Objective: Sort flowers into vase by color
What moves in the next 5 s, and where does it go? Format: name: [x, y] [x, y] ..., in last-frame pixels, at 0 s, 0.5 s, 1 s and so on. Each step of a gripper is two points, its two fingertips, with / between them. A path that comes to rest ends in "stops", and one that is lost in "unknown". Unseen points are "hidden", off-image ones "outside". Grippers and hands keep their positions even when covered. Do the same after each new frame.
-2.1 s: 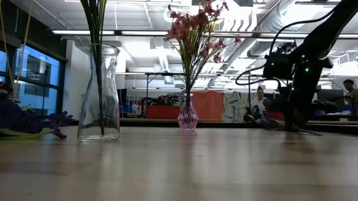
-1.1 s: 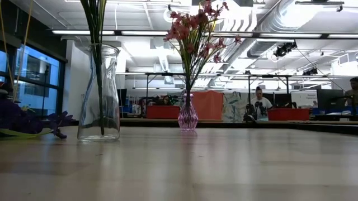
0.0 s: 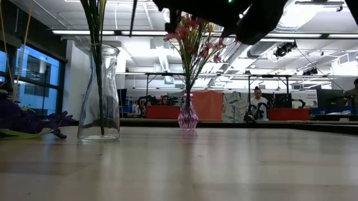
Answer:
purple flower bunch: [134, 8] [125, 11] [120, 12] [120, 11] [119, 11] [119, 12] [110, 15] [109, 18] [106, 29] [108, 33] [109, 38]
robot's right gripper: outside outside outside outside outside outside outside outside outside/[115, 16] [157, 4]/[162, 24] [200, 10]/[206, 23]

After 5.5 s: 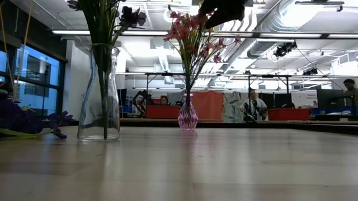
purple flower bunch: [25, 120] [25, 120] [25, 120] [30, 121] [42, 83] [70, 49] [93, 12] [94, 8] [94, 8] [93, 11] [91, 17]
robot's left gripper: outside outside outside outside outside [68, 63]/[68, 63] [108, 14]/[108, 14] outside outside outside outside
robot's right gripper: [200, 16]/[206, 27] [199, 17]/[206, 28] [199, 22]/[205, 32] [199, 22]/[205, 32] [200, 23]/[206, 33] [197, 20]/[204, 31] stops

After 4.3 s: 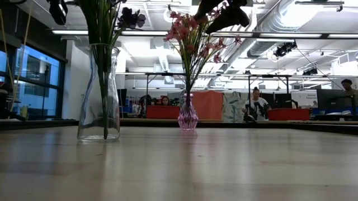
purple flower bunch: [94, 8] [92, 15] [91, 21] [90, 23] [90, 26] [90, 28] [90, 31] [91, 34] stops
robot's left gripper: outside outside outside [87, 2]/outside outside outside outside outside outside outside outside
robot's right gripper: [196, 20]/[206, 33] [195, 20]/[207, 33] [195, 20]/[207, 33] [197, 21]/[208, 34] [197, 22]/[208, 34] [198, 23]/[208, 35] [198, 21]/[207, 34] [198, 21]/[207, 34] [197, 20]/[206, 33] [194, 17]/[204, 30] [193, 12]/[202, 28]

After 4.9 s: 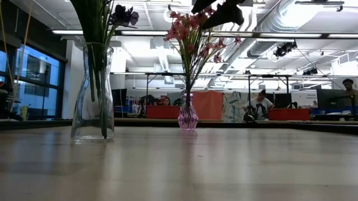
robot's left gripper: outside outside outside [84, 2]/[84, 2] [89, 25]/[89, 25] [87, 39]/[87, 39] [88, 46]/[88, 46] stops
robot's right gripper: [193, 14]/[202, 29] [194, 11]/[202, 27] [194, 11]/[202, 27] [195, 12]/[203, 27] [195, 13]/[203, 28] [201, 18]/[208, 33] [249, 19]/[249, 30] [278, 41]/[278, 41] [271, 52]/[271, 52] [280, 58]/[280, 58] [280, 58]/[280, 58]

